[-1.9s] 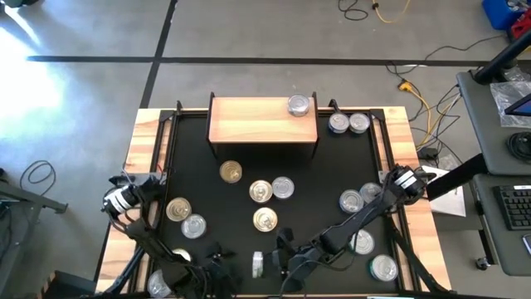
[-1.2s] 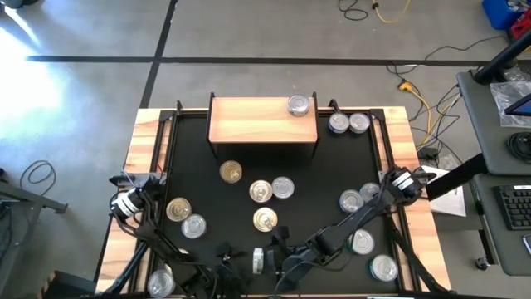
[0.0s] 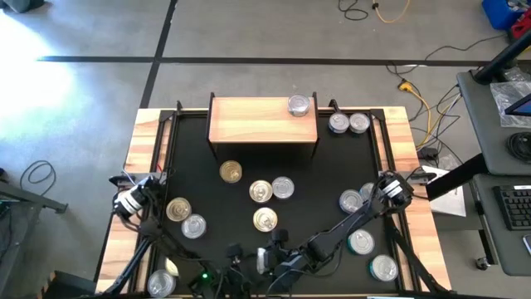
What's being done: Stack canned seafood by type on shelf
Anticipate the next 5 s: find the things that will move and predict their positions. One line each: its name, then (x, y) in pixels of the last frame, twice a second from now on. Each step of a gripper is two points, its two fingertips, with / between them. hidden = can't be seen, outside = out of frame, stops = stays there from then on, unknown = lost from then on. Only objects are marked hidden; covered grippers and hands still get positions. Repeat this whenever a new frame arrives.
silver can with pale label: (262, 261) (262, 265) (263, 264) (267, 262) (268, 263) (268, 263) (268, 263) (266, 261) (267, 251) (278, 209) (288, 157)
left gripper: (256, 255)/(257, 280) (261, 255)/(262, 279) (245, 252)/(247, 280) (256, 250)/(259, 276) (257, 252)/(260, 276) (258, 253)/(262, 276) (258, 253)/(262, 275) (255, 251)/(259, 274) (252, 247)/(256, 272) (248, 238)/(251, 263) (240, 221)/(244, 245)
right gripper: (261, 248)/(262, 273) (265, 253)/(266, 275) (287, 264)/(290, 283) (279, 253)/(283, 279) (276, 252)/(281, 278) (272, 251)/(278, 277) (270, 250)/(277, 275) (268, 248)/(275, 273) (269, 238)/(276, 263) (280, 195)/(285, 223) (290, 143)/(292, 172)

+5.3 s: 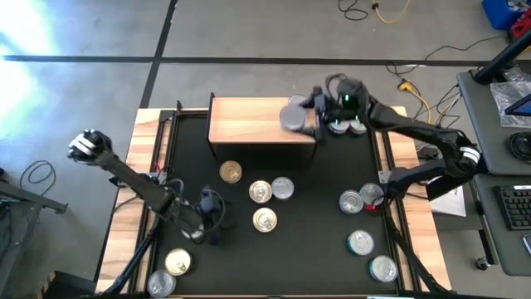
silver can with pale label: (293, 118) (300, 96) (301, 98) stops
left gripper: (231, 203)/(236, 226) (232, 162)/(230, 185) (253, 129)/(252, 152) (274, 97)/(273, 118) (288, 82)/(289, 102) (298, 80)/(300, 97) (305, 82)/(305, 96) (306, 89)/(304, 98) (306, 91)/(304, 98) stops
right gripper: (295, 105)/(294, 131) (300, 85)/(298, 106) (300, 86)/(300, 107) (300, 87)/(301, 108) (300, 88)/(302, 109) (300, 89)/(301, 109) (300, 89)/(301, 110) (300, 88)/(300, 109) (300, 88)/(300, 109) (303, 88)/(302, 110) (306, 89)/(304, 111)

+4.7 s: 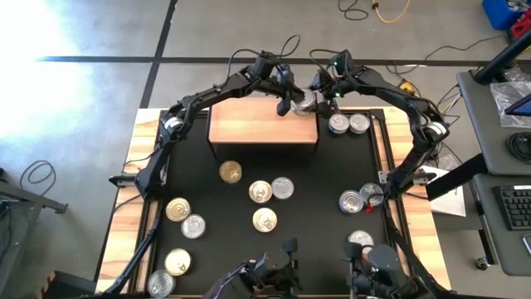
silver can with pale label: (304, 100) (303, 100) (297, 98) (290, 105) (290, 105) (290, 105) stops
silver pull-tab can: (300, 105) (300, 105) (295, 105) (290, 111) (290, 111) (289, 110) stops
left gripper: (305, 93)/(303, 99) (303, 94)/(301, 99) (297, 93)/(295, 98) (291, 94)/(290, 98) (280, 90)/(278, 93) (280, 95)/(279, 98) (277, 98)/(275, 102) (275, 95)/(273, 98) (275, 93)/(273, 96) (275, 95)/(274, 98) (275, 97)/(274, 101)

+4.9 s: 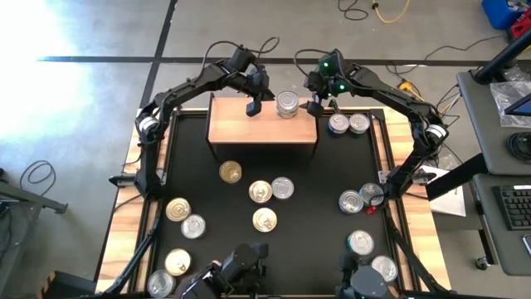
silver can with pale label: (287, 102) (287, 102) (288, 103) (288, 102) (289, 102) (290, 102) (292, 102) (294, 101) stops
left gripper: (275, 96)/(274, 100) (275, 101)/(274, 104) (277, 99)/(275, 102) (278, 99)/(276, 103) (276, 100)/(274, 103) (277, 100)/(275, 103) (279, 102)/(277, 105) (274, 105)/(273, 109) (270, 109)/(269, 113) (261, 135)/(260, 140) (248, 177)/(246, 184)
right gripper: (303, 86)/(299, 106) (303, 86)/(299, 105) (303, 87)/(299, 107) (304, 86)/(301, 104) (303, 79)/(299, 98) (299, 76)/(293, 96) (300, 80)/(294, 98) (302, 80)/(295, 98) (304, 80)/(297, 97) (305, 103)/(298, 119) (302, 160)/(300, 177)

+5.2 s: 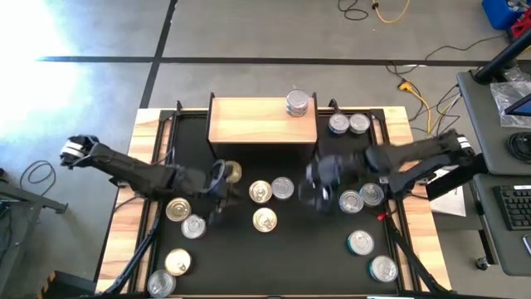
silver can with teal label: (360, 243) (360, 243) (360, 243) (360, 243) (356, 243) (347, 246) (331, 250) (312, 255) (312, 255) (311, 253) (307, 250)
left gripper: (243, 194)/(241, 202) (235, 238)/(231, 244) (261, 247)/(258, 253) (288, 249)/(286, 262) (302, 245)/(303, 266) (310, 237)/(308, 259) (305, 239)/(302, 259) (291, 246)/(288, 265) (291, 255)/(288, 272) (299, 253)/(295, 271) (295, 255)/(291, 271)
right gripper: (300, 183)/(301, 200) (334, 221)/(337, 243) (348, 229)/(350, 254) (354, 230)/(353, 254) (352, 232)/(350, 255) (343, 234)/(341, 257) (330, 238)/(328, 262) (314, 243)/(314, 267) (332, 247)/(329, 271) (316, 242)/(316, 267) (312, 238)/(310, 263)

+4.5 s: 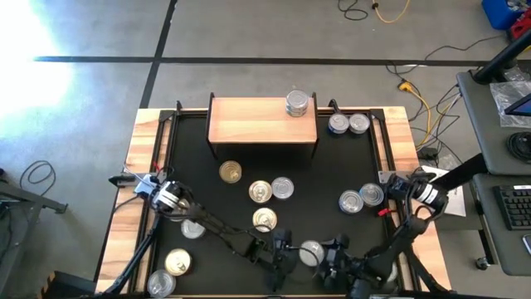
silver can with teal label: (311, 253) (307, 250) (303, 246) (300, 244) (300, 246) (303, 251) (298, 241) (295, 194) (294, 150) (294, 134) (291, 130)
left gripper: (299, 253)/(295, 271) (295, 255)/(291, 271) (290, 257)/(288, 272) (287, 252)/(285, 269) (288, 230)/(285, 258) (296, 235)/(291, 262) (282, 227)/(279, 251) (265, 193)/(262, 215) (266, 159)/(263, 179) (280, 138)/(276, 156) (295, 126)/(290, 145)
right gripper: (316, 242)/(316, 267) (312, 238)/(310, 263) (307, 235)/(304, 260) (304, 233)/(299, 258) (305, 235)/(299, 260) (307, 239)/(301, 264) (302, 229)/(299, 255) (299, 181)/(296, 208) (297, 137)/(294, 163) (296, 122)/(294, 147) (295, 119)/(293, 142)

